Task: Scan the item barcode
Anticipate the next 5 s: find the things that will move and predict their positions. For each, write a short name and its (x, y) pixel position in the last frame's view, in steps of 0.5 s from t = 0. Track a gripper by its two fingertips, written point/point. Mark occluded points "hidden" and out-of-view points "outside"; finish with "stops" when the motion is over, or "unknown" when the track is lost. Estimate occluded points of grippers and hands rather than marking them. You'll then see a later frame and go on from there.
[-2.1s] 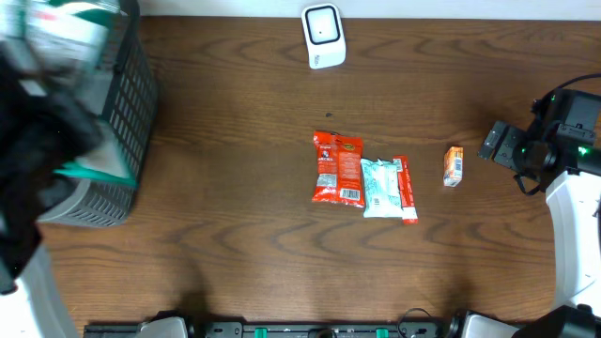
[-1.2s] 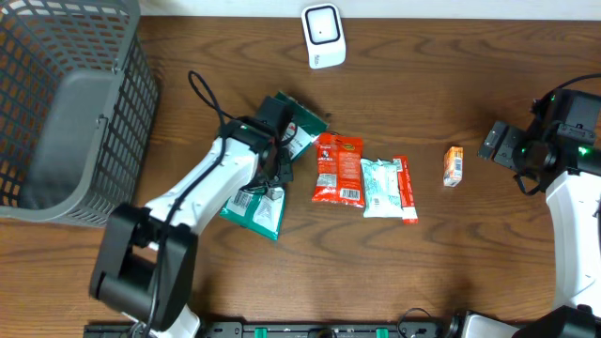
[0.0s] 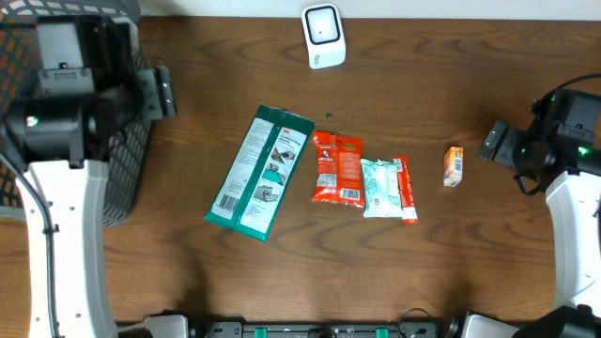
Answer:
gray plastic basket: (71, 111) (69, 111) (67, 112) (64, 113) (60, 115) stops
robot's left gripper: (107, 86)/(157, 79) (80, 88)/(127, 83) (98, 85)/(118, 84) (105, 85)/(114, 84) (83, 76)/(120, 71) (104, 102)/(141, 92) (179, 147)/(216, 141) (221, 176)/(223, 176) (210, 182)/(214, 182) (218, 201)/(228, 200) (201, 186)/(236, 182)

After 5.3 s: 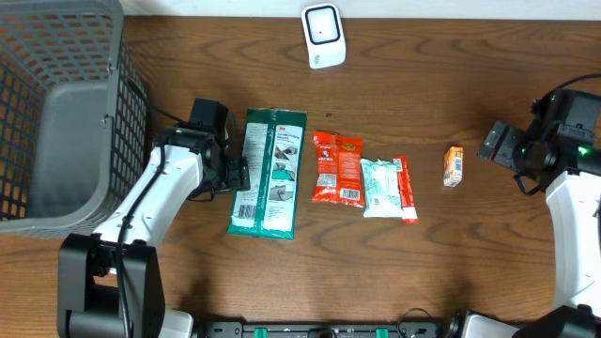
robot's right gripper: (487, 141)/(534, 162) (487, 141)/(534, 162) (487, 141)/(534, 162) (487, 141)/(534, 162) (487, 141)/(534, 162) (482, 139)/(527, 160) (482, 167)/(485, 168) (453, 159)/(463, 161) (415, 168)/(450, 168) (439, 172)/(477, 176) (447, 164)/(486, 169)

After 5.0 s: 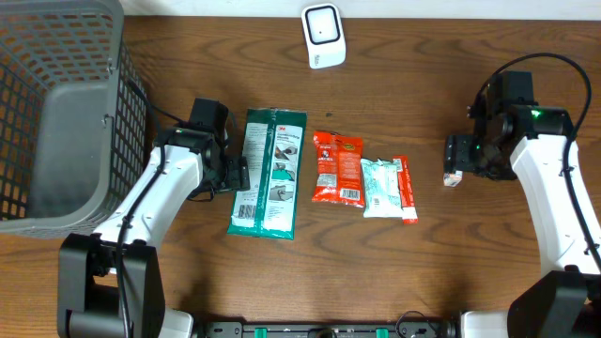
small orange box: (454, 166) (454, 166) (454, 166) (449, 166) (421, 164) (393, 165) (407, 161) (432, 161) (424, 165) (417, 165) (417, 165)
red snack pouch: (338, 169) (338, 169) (338, 169) (338, 169) (336, 170) (326, 173) stops
pale teal packet: (381, 189) (381, 189) (381, 189) (381, 189) (379, 190) (371, 195) stops
thin red stick sachet: (406, 190) (406, 190) (406, 190) (406, 190) (403, 190) (394, 193) stops
robot's right gripper: (447, 164)/(486, 169) (444, 162)/(477, 165) (450, 163)/(464, 164) (451, 169)/(458, 169) (411, 163)/(417, 163) (383, 168)/(389, 168) (410, 154)/(415, 153) (432, 163)/(437, 163) (412, 165)/(429, 166) (410, 162)/(430, 165) (437, 151)/(446, 153)

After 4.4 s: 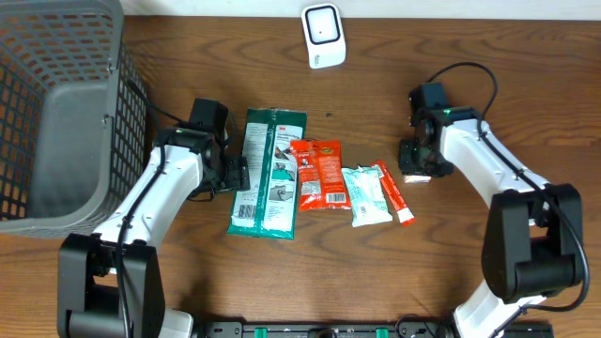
small orange box: (417, 165) (417, 165) (417, 165) (419, 166) (430, 159) hidden hidden hidden (412, 170) stops
robot's right gripper: (408, 168)/(424, 170) (438, 148)/(451, 152) (431, 157)/(437, 158) (424, 166)/(426, 167) (443, 156)/(443, 156) (422, 160)/(422, 160) (417, 167)/(420, 166) (409, 170)/(418, 167) (394, 155)/(423, 149) (406, 168)/(434, 164) (408, 174)/(420, 173)

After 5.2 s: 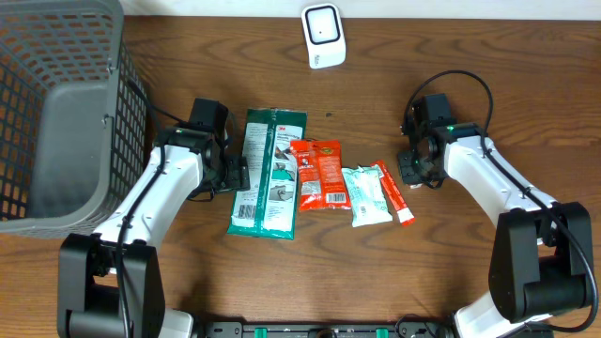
small orange box: (412, 170) (412, 170) (414, 170) (436, 127) (426, 65) (364, 52) hidden hidden hidden hidden (342, 48)
robot's right gripper: (409, 174)/(419, 172) (408, 170)/(422, 168) (415, 170)/(418, 169) (440, 129)/(443, 129) (439, 64)/(442, 64) (359, 51)/(361, 50) (354, 34)/(357, 33) (354, 21)/(356, 21) (339, 22)/(341, 22) (334, 32)/(336, 32) (336, 41)/(338, 41)

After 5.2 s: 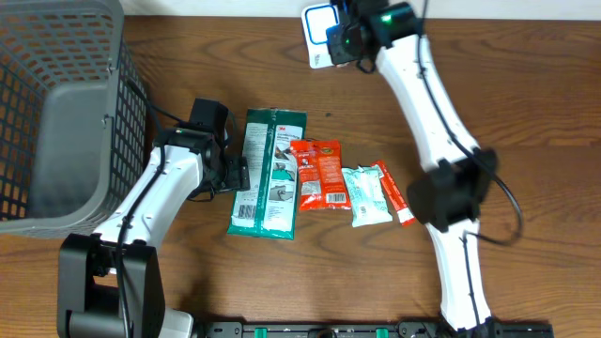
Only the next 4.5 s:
small orange box: (342, 48) (409, 82) (465, 123) hidden hidden (523, 168) stops
robot's right gripper: (346, 47)/(348, 46) (414, 80)/(416, 79) (465, 120)/(467, 120) (511, 158)/(514, 158) (524, 170)/(527, 171) (497, 160)/(531, 165) (468, 128)/(500, 135) (408, 157)/(434, 157) (368, 191)/(368, 191) (358, 209)/(358, 209)

